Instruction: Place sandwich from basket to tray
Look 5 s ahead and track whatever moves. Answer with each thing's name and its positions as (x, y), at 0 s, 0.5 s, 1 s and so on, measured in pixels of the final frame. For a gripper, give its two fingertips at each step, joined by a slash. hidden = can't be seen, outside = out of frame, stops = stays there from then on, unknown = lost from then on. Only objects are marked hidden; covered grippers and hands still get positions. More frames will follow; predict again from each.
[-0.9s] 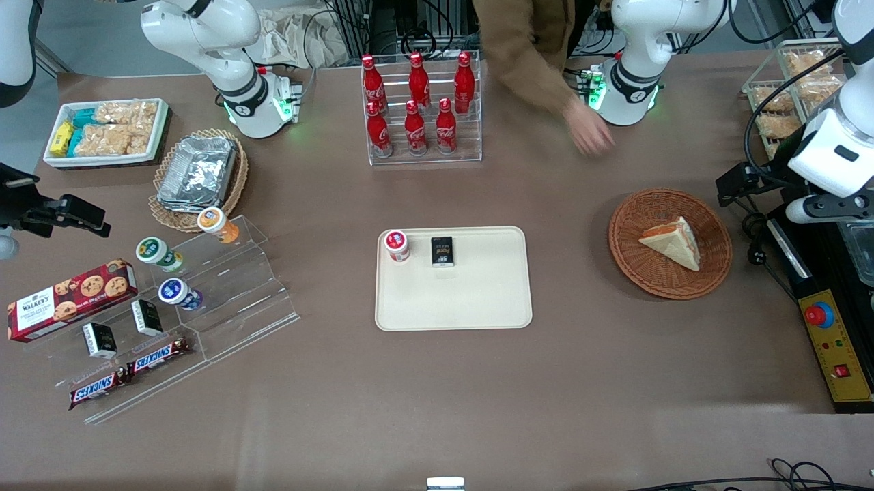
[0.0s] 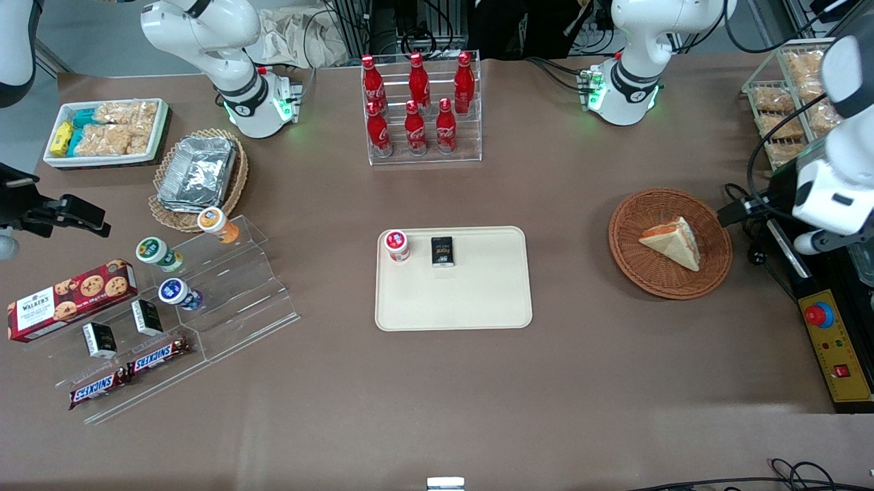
triangular sandwich: (673, 243) (673, 243) (673, 243) (673, 243) (674, 241) (672, 236) (667, 228) (661, 220) (591, 234) (535, 253) (512, 265)
gripper: (722, 224)/(768, 208) (686, 242)/(714, 215) (691, 241)/(712, 212) (684, 244)/(701, 215) (675, 245)/(691, 219) (676, 247)/(682, 234) (690, 239)/(696, 232) (665, 220)/(675, 214) (584, 218)/(596, 217) (528, 244)/(538, 245) (505, 257)/(515, 258)

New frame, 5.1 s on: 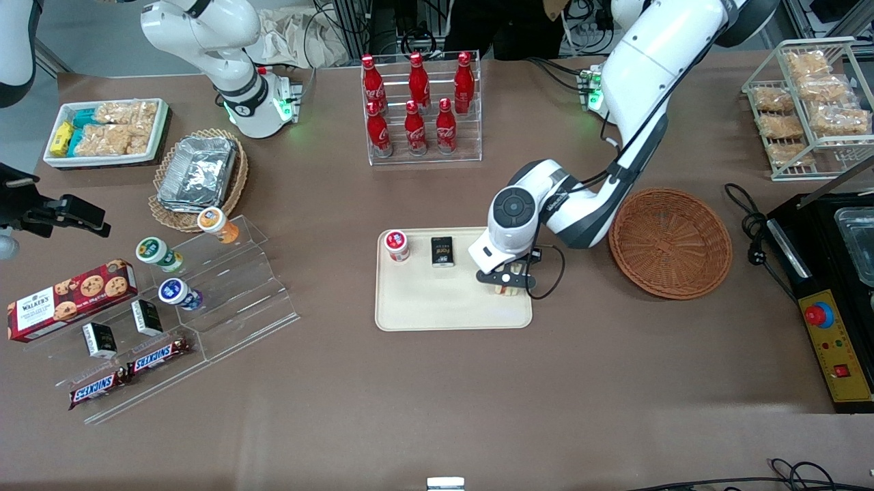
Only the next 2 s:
gripper: (505, 261)/(514, 262) (493, 264)/(524, 267) (507, 259)/(550, 257) (661, 221)/(715, 215) unknown

